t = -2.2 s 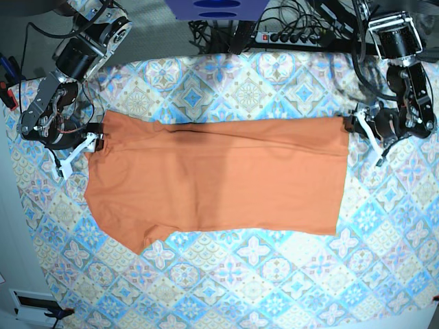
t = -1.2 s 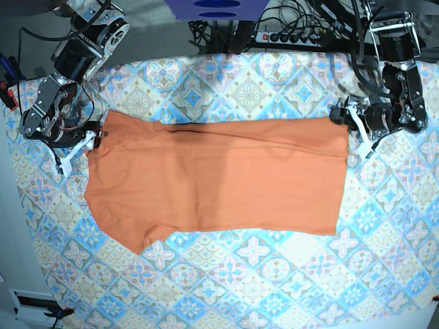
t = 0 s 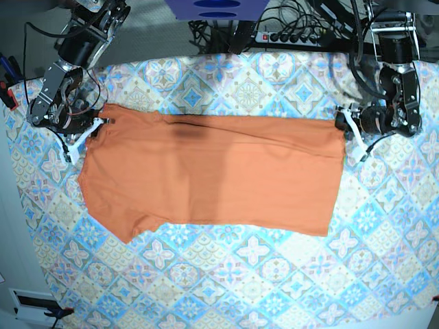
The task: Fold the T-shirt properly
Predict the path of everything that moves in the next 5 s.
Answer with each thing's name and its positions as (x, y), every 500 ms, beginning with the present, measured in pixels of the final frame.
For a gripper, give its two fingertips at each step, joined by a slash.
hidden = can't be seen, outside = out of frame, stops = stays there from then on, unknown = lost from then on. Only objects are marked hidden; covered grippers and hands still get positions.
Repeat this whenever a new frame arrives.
orange T-shirt: (207, 172) (206, 148) (204, 127) (202, 120) (202, 118) (203, 120) (206, 121) (206, 121) (208, 120) stops
robot's left gripper: (317, 109)/(315, 108) (302, 82)/(301, 81) (310, 49)/(309, 48) (318, 56)/(317, 55) (319, 56)/(317, 55) (320, 60)/(318, 59) (324, 63)/(322, 62) (324, 67)/(323, 66) (329, 59)/(328, 58) (329, 69)/(327, 68) (326, 64)/(325, 63)
robot's right gripper: (93, 120)/(92, 120) (86, 101)/(84, 101) (81, 84)/(80, 84) (81, 81)/(79, 81) (77, 85)/(65, 86) (78, 90)/(58, 92) (67, 78)/(43, 81) (55, 98)/(31, 101) (57, 106)/(33, 110) (62, 109)/(38, 115) (64, 109)/(40, 114)

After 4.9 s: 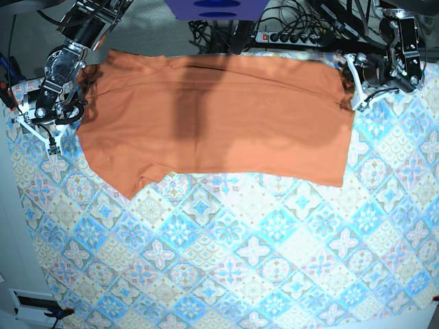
robot's right gripper: (64, 109)/(40, 114) (64, 108)/(40, 113) (64, 108)/(40, 113) (64, 108)/(40, 113) (64, 108)/(40, 113) (65, 103)/(41, 108) (67, 98)/(43, 104) (72, 97)/(48, 102) stops

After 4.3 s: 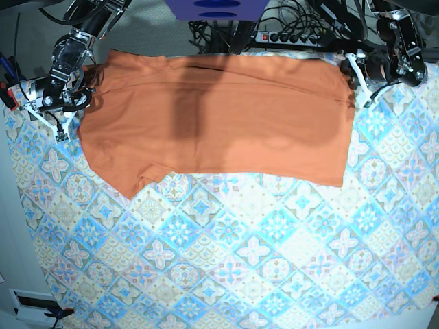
robot's left gripper: (324, 62)/(323, 62) (324, 62)/(323, 62) (324, 63)/(323, 62) (329, 65)/(327, 65) (332, 70)/(330, 69) (333, 71)/(332, 71) (333, 73)/(332, 72) (333, 73)/(332, 72) (332, 81)/(331, 80) (332, 83)/(331, 82) (333, 91)/(331, 90)

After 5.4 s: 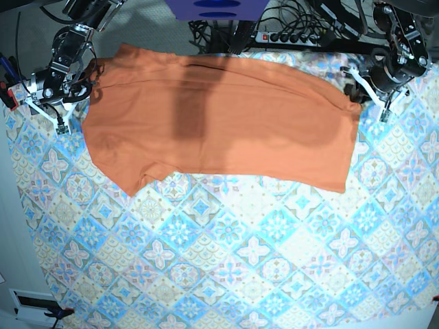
robot's left gripper: (333, 94)/(331, 93) (333, 99)/(331, 98) (333, 99)/(331, 98) (333, 98)/(332, 98) (333, 98)/(331, 97) (334, 94)/(332, 93) (334, 95)/(332, 94) (334, 93)/(332, 93) (336, 76)/(334, 75) (335, 72)/(334, 71) (340, 68)/(319, 61)
robot's right gripper: (72, 90)/(48, 96) (69, 89)/(46, 94) (68, 85)/(45, 90) (69, 85)/(45, 90) (69, 86)/(45, 91) (69, 88)/(45, 93) (69, 88)/(45, 93) (70, 88)/(46, 93) (64, 83)/(40, 86) stops

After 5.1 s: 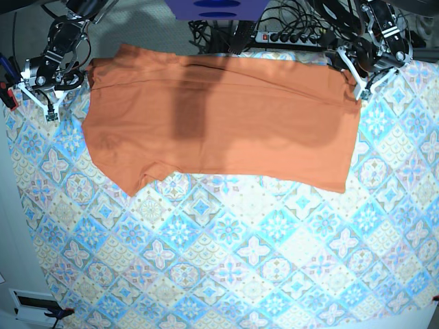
robot's left gripper: (340, 67)/(319, 60) (341, 58)/(320, 50) (342, 58)/(321, 51) (342, 60)/(321, 53) (341, 57)/(320, 50) (341, 57)/(320, 49) (342, 50)/(321, 42) (344, 35)/(323, 26) (342, 31)/(310, 20) (320, 17)/(290, 4) (292, 9)/(265, 1)
robot's right gripper: (64, 79)/(41, 83) (66, 76)/(42, 80) (66, 77)/(42, 81) (66, 77)/(42, 81) (66, 75)/(42, 80) (66, 59)/(43, 64) (66, 60)/(43, 65) (66, 60)/(43, 65) (77, 40)/(54, 45) (87, 23)/(65, 26) (119, 5)/(99, 5)

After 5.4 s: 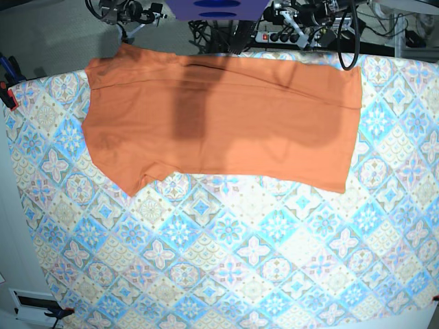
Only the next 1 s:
robot's left gripper: (283, 18)/(257, 14) (280, 35)/(254, 30) (284, 43)/(275, 41)
robot's right gripper: (147, 13)/(128, 9) (170, 26)/(152, 21) (175, 26)/(157, 20)

